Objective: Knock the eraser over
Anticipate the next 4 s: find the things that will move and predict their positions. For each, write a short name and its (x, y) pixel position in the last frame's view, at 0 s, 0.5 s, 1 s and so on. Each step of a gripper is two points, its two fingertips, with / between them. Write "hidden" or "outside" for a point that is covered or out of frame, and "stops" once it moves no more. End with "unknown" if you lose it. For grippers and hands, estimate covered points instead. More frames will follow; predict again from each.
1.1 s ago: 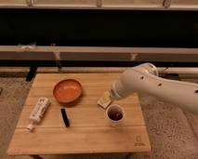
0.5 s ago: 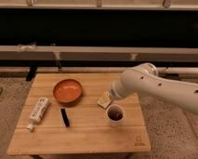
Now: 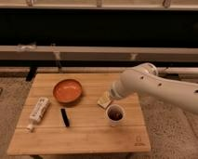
black eraser with orange label: (65, 118) (65, 118) (65, 118) (65, 118) (65, 118) (65, 118) (65, 118) (62, 120) (55, 125)
robot's right gripper: (114, 96)/(100, 104) (114, 96)/(100, 104) (114, 96)/(100, 105) (101, 94)/(87, 106) (84, 97)/(73, 111) (83, 99)/(72, 113) (80, 104)/(69, 118) (77, 106)/(66, 120) (71, 106)/(60, 122)

